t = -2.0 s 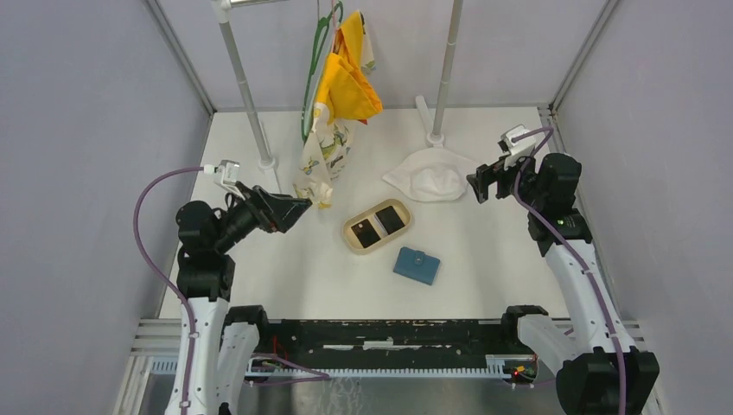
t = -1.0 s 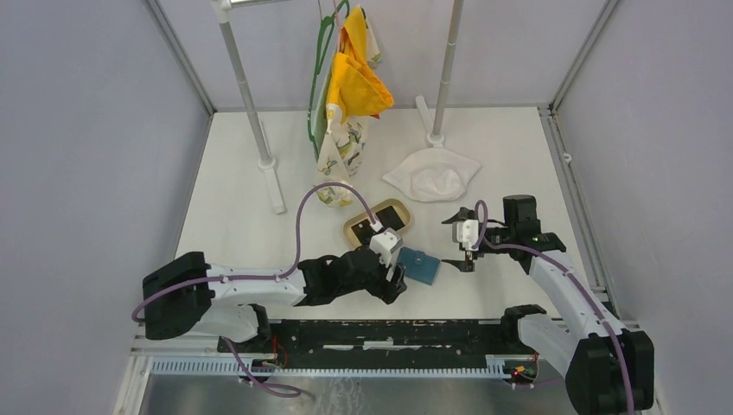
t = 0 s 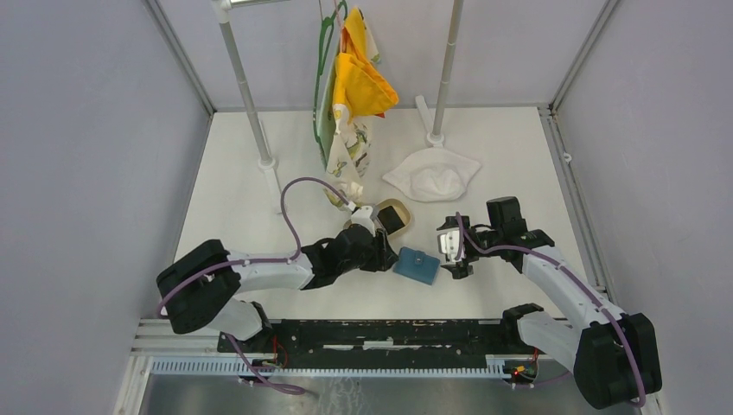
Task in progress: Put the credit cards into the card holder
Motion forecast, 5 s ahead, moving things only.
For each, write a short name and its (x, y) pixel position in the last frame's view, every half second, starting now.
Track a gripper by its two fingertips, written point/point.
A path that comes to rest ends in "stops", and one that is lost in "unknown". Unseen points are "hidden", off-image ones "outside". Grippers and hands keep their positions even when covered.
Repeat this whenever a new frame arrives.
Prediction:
blue card holder: (417, 266) (423, 268) (427, 270) (428, 270) (430, 269) (434, 268) (442, 251) (440, 256) (439, 261) (441, 260) (445, 252)
robot's left gripper: (384, 255)/(397, 257) (401, 261)/(404, 261) (412, 264)/(412, 264) (413, 265)/(413, 265) (414, 266)/(414, 266) (415, 271)/(415, 271) (405, 270)/(416, 279) (399, 255)/(415, 267) (401, 257)/(417, 267) (397, 243)/(416, 255) (403, 258)/(418, 267)
robot's right gripper: (440, 264)/(436, 230) (434, 273)/(427, 246) (433, 275)/(428, 262) (431, 270)/(429, 262) (430, 257)/(430, 257) (437, 240)/(437, 240) (441, 228)/(441, 228) (437, 234)/(437, 234) (440, 230)/(440, 230) (448, 224)/(448, 224) (468, 214)/(468, 214)

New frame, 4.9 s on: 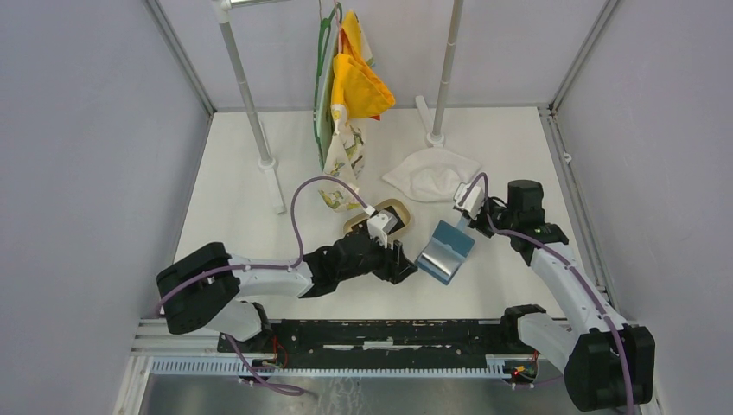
robot's left gripper: (402, 257)/(417, 267) (415, 257)/(428, 262) (423, 259)/(433, 262) (447, 244)/(458, 247) (454, 237)/(462, 238) (450, 234)/(458, 235) (431, 243)/(443, 245) (426, 251)/(442, 252) (431, 252)/(446, 251) (435, 250)/(447, 249) (440, 250)/(453, 248)
robot's right gripper: (465, 215)/(465, 215) (483, 231)/(484, 229) (472, 220)/(485, 198) (465, 218)/(481, 197) (461, 220)/(468, 208) (472, 233)/(472, 233) (473, 243)/(473, 243) stops

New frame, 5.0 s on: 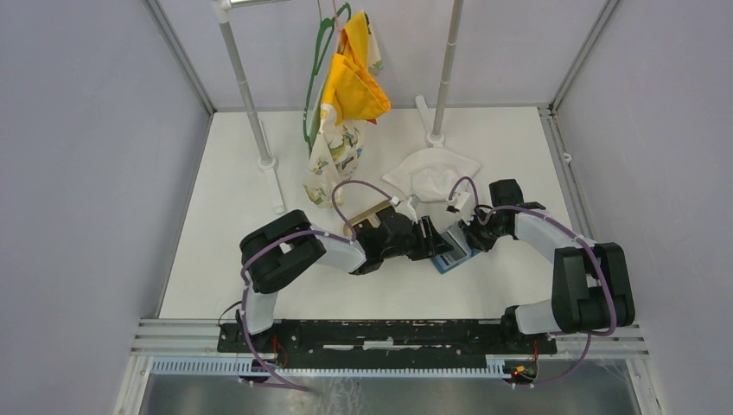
robot's left gripper: (440, 251)/(453, 248) (447, 248)/(459, 246) (454, 239)/(465, 236) (460, 229)/(471, 226) (462, 229)/(470, 227) (465, 234)/(469, 233) (468, 238)/(470, 238) (467, 247)/(470, 247) (465, 242)/(468, 242) (444, 240)/(449, 240) (413, 230)/(437, 239)
robot's right gripper: (467, 245)/(468, 245) (465, 246)/(467, 244) (470, 231)/(475, 224) (468, 237)/(479, 219) (477, 227)/(490, 213) (483, 227)/(485, 226) (470, 237)/(471, 235) (463, 239)/(466, 236) (477, 223)/(481, 218) (463, 240)/(466, 235) (452, 245)/(456, 234)

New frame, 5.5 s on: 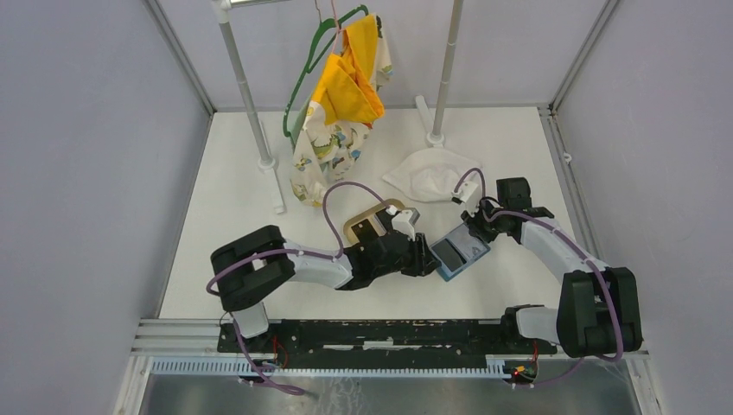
robot's left gripper: (431, 261)/(440, 263) (434, 264)/(444, 265) (438, 262)/(449, 262) (439, 259)/(450, 259) (442, 257)/(453, 257) (445, 253)/(455, 253) (446, 251)/(456, 250) (442, 251)/(451, 250) (436, 252)/(443, 252) (426, 250)/(433, 251) (428, 247)/(437, 248)
robot's right gripper: (470, 232)/(472, 228) (478, 236)/(479, 234) (478, 237)/(479, 236) (477, 238)/(478, 236) (476, 238)/(477, 236) (475, 238)/(476, 237) (475, 238)/(476, 237) (474, 239)/(476, 237) (478, 229)/(484, 223) (466, 245)/(471, 238) (466, 247)/(471, 240)

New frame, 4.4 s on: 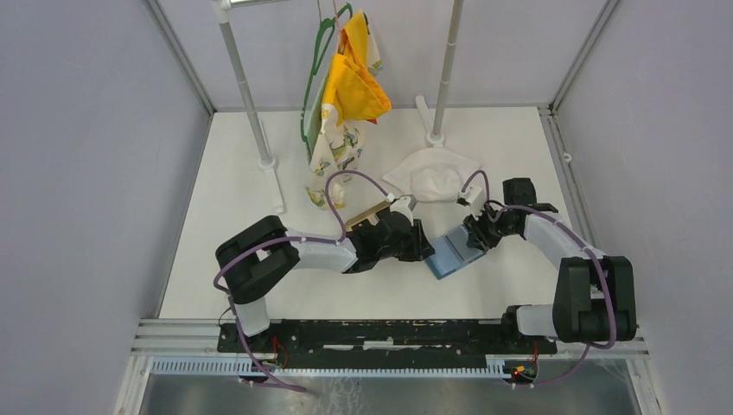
robot's left gripper: (426, 250)/(433, 251) (427, 246)/(436, 247) (426, 258)/(436, 259) (430, 257)/(439, 259) (426, 257)/(436, 259) (418, 246)/(429, 248) (402, 240)/(416, 243) (376, 224)/(397, 225) (369, 219)/(393, 216) stops
robot's right gripper: (467, 244)/(471, 238) (466, 247)/(471, 240) (462, 249)/(466, 244) (456, 251)/(458, 247) (445, 252)/(447, 247) (432, 263)/(434, 257) (429, 270)/(430, 263) (436, 256)/(437, 248) (436, 228)/(439, 217) (412, 200)/(418, 189) (400, 207)/(408, 198)

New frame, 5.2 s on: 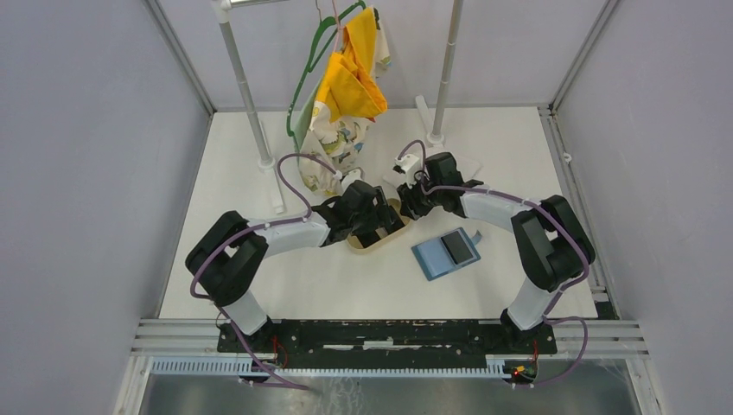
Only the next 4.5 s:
beige oval tray: (378, 226) (375, 231) (373, 234) (373, 234) (374, 235) (375, 238) (375, 239) (374, 240) (374, 240) (368, 243)
black credit card: (391, 219) (388, 226) (387, 230) (387, 230) (387, 231) (390, 232) (392, 232) (393, 232) (390, 234) (385, 238)
black credit card with gold chip: (365, 233) (363, 237) (361, 240) (361, 240) (361, 242) (362, 245) (364, 246) (359, 248) (354, 249) (348, 251)
robot's left gripper: (370, 224)/(392, 217) (370, 225)/(392, 217) (369, 227)/(391, 217) (375, 227)/(393, 218) (377, 230)/(387, 225) (380, 229)/(386, 226) (383, 227)/(388, 224) (393, 224)/(397, 222) (387, 230)/(398, 224) (382, 232)/(395, 224)
robot's right gripper: (402, 212)/(408, 205) (401, 225)/(407, 221) (397, 229)/(403, 225) (397, 229)/(403, 225) (397, 229)/(403, 225) (397, 229)/(403, 226) (399, 229)/(405, 225) (397, 231)/(403, 227) (396, 232)/(403, 227) (390, 235)/(396, 230)

